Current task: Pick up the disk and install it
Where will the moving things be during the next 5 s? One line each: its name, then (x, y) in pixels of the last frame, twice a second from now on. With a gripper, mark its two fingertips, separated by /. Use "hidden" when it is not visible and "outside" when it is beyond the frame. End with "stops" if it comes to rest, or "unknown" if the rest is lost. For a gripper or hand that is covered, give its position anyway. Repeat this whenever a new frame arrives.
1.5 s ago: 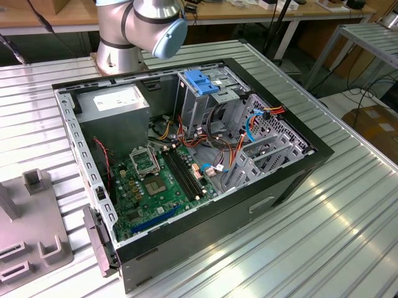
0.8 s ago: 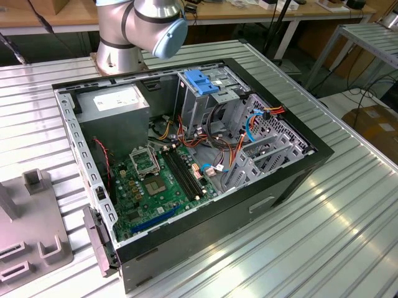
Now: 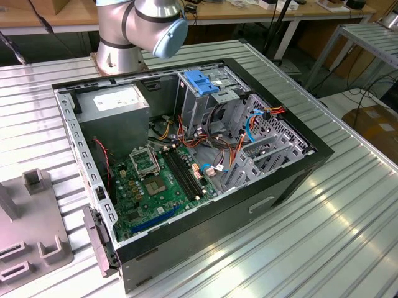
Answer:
hard disk in blue caddy: hidden hidden hidden hidden hidden hidden (0, 60) (1, 59) (2, 58) (7, 58) (13, 57)

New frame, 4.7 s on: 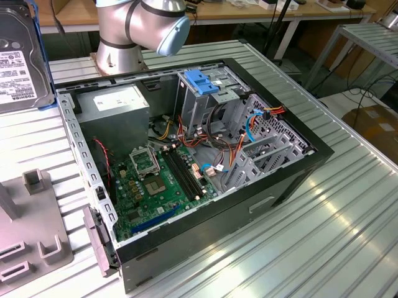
hard disk in blue caddy: (9, 58) (15, 57) (22, 57) (28, 56) (35, 55) (40, 55) (46, 54) (51, 54) (56, 53) (59, 54) (63, 55)
gripper: outside outside outside outside outside outside/(1, 43) (6, 30)/(9, 42) (14, 30)/(18, 41) (19, 29)/(23, 41) (23, 30)/(28, 41) (26, 31)/(31, 43)

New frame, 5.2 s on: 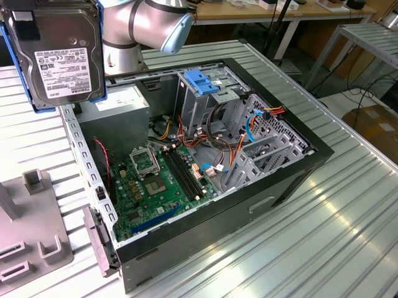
hard disk in blue caddy: (64, 55) (71, 55) (79, 56) (87, 56) (95, 55) (100, 57) (103, 59) (107, 61) (113, 61) (118, 61) (124, 61)
gripper: (28, 32)/(33, 43) (37, 33)/(42, 44) (46, 33)/(51, 44) (57, 33)/(62, 43) (66, 32)/(72, 43) (72, 33)/(78, 44) (76, 35)/(81, 46) (80, 38)/(86, 49) (86, 40)/(92, 51) (91, 41)/(98, 51) (97, 41)/(104, 51)

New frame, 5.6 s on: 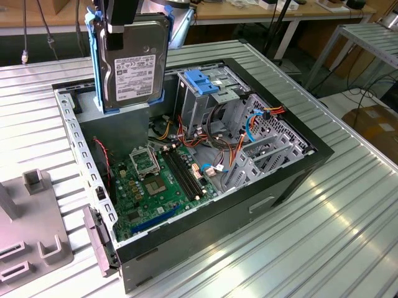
hard disk in blue caddy: (132, 62) (135, 62) (139, 62) (143, 61) (147, 61) (149, 61) (149, 61) (150, 62) (152, 64) (155, 68) (157, 71)
gripper: (107, 40)/(114, 50) (113, 40)/(120, 50) (117, 40)/(124, 50) (121, 40)/(129, 50) (127, 40)/(134, 50) (129, 40)/(137, 50) (130, 39)/(138, 50) (130, 40)/(138, 50) (131, 41)/(139, 52) (134, 45)/(142, 55) (137, 48)/(145, 59)

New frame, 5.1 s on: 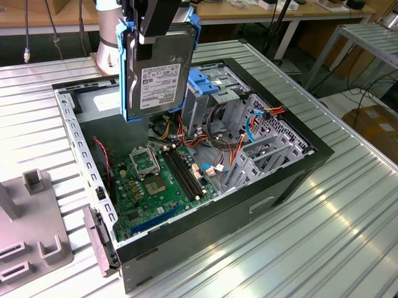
hard disk in blue caddy: (158, 71) (161, 75) (163, 78) (165, 81) (167, 83) (167, 83) (168, 85) (171, 88) (173, 92) (181, 96) (191, 95)
gripper: (137, 49)/(146, 60) (140, 52)/(148, 63) (142, 56)/(151, 67) (145, 59)/(153, 70) (146, 60)/(155, 72) (146, 60)/(155, 72) (147, 61)/(156, 73) (149, 65)/(158, 77) (152, 68)/(162, 81) (158, 74)/(168, 87) (170, 73)/(180, 85)

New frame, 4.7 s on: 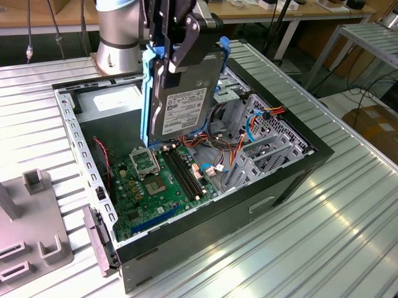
hard disk in blue caddy: (183, 97) (196, 94) (206, 93) (212, 94) (217, 99) (222, 103) (227, 106) (231, 106) (236, 105) (240, 104) (244, 104)
gripper: (162, 74)/(172, 86) (174, 72)/(184, 84) (186, 70)/(196, 82) (194, 70)/(204, 82) (199, 76)/(210, 88) (205, 81)/(216, 93) (209, 83)/(221, 95) (214, 83)/(226, 95) (221, 81)/(233, 93) (227, 80)/(238, 92) (231, 80)/(242, 92)

